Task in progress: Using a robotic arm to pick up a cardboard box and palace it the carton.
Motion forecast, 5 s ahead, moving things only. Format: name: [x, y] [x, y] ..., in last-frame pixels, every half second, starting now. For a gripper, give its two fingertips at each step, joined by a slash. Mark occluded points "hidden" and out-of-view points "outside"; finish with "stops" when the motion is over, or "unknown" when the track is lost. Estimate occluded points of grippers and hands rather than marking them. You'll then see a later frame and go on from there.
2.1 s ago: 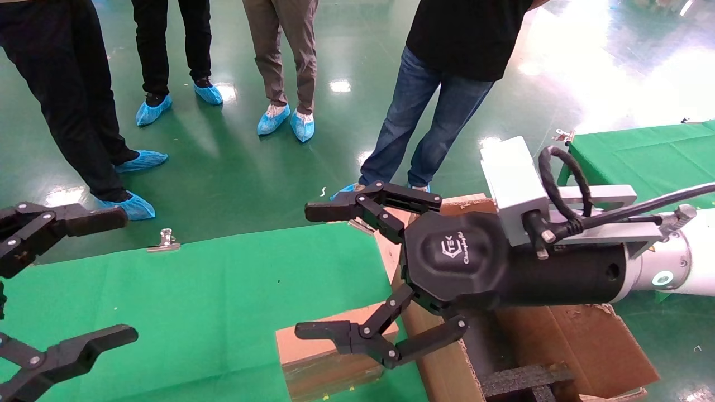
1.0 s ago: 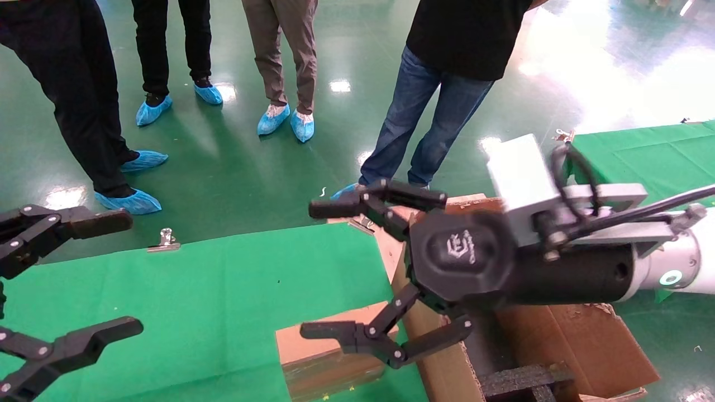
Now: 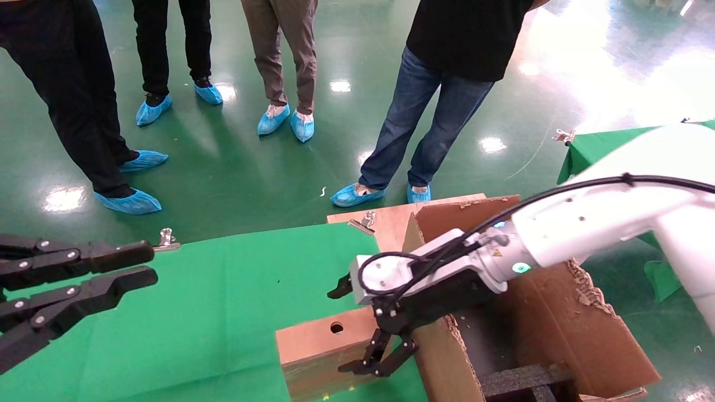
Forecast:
small brown cardboard box: [335, 354] [335, 354] [335, 354] [335, 354] [336, 353] [330, 329] [326, 245] [362, 194] [424, 183] [510, 214] [536, 230]
robot's left gripper: [96, 284]/[92, 256] [97, 273]/[96, 266] [97, 272]/[96, 267] [96, 282]/[93, 258] [88, 308]/[80, 239] [76, 328]/[66, 229] stops
robot's right gripper: [342, 357]/[334, 299] [356, 356]/[339, 305] [361, 354]/[340, 306] [359, 352]/[340, 308] [352, 346]/[341, 319] [344, 325]/[339, 311] [337, 233]/[334, 220] [350, 175]/[348, 162] [417, 165]/[416, 152] [522, 191]/[523, 178] [563, 238]/[564, 226]

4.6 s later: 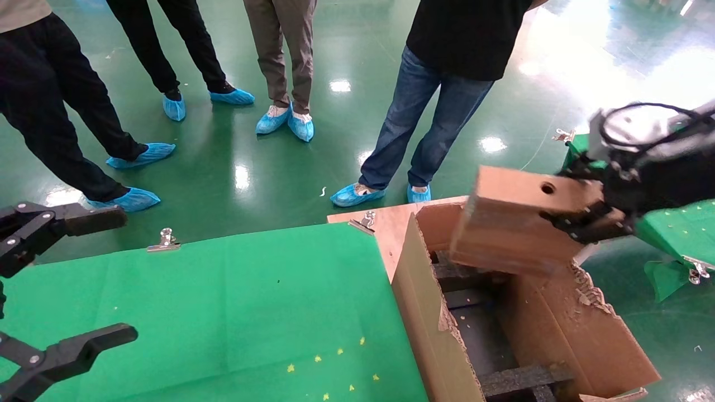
small brown cardboard box: [528, 222] [537, 232] [546, 242] [555, 252] [564, 266] [573, 280] [579, 291] [573, 288] [567, 286] [558, 297] [549, 308]
robot's right gripper: [536, 202]/[536, 189] [564, 242]/[565, 230] [562, 240]/[564, 229] [563, 238]/[570, 231] [565, 271]/[574, 267] [584, 270]/[594, 268] [584, 265]/[593, 263] [581, 261]/[590, 260] [573, 266]/[582, 265] [555, 283]/[563, 282] [545, 304]/[552, 303]

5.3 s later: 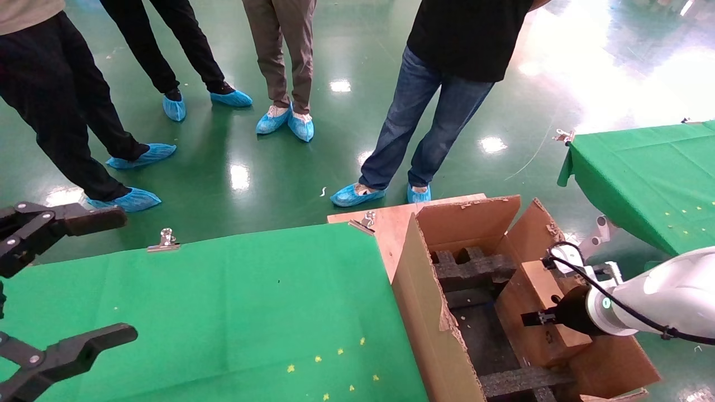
small brown cardboard box: [544, 315] [538, 322] [538, 325] [537, 324] [527, 320] [516, 327] stops
robot's right gripper: [541, 313]/[548, 312] [536, 328]/[542, 326] [534, 332]/[541, 331] [532, 328]/[542, 326] [523, 311]/[547, 306] [503, 256]/[538, 250] [461, 194]/[499, 188] [441, 191]/[478, 183] [397, 221]/[428, 201] [350, 257]/[372, 220] [317, 288]/[330, 228]

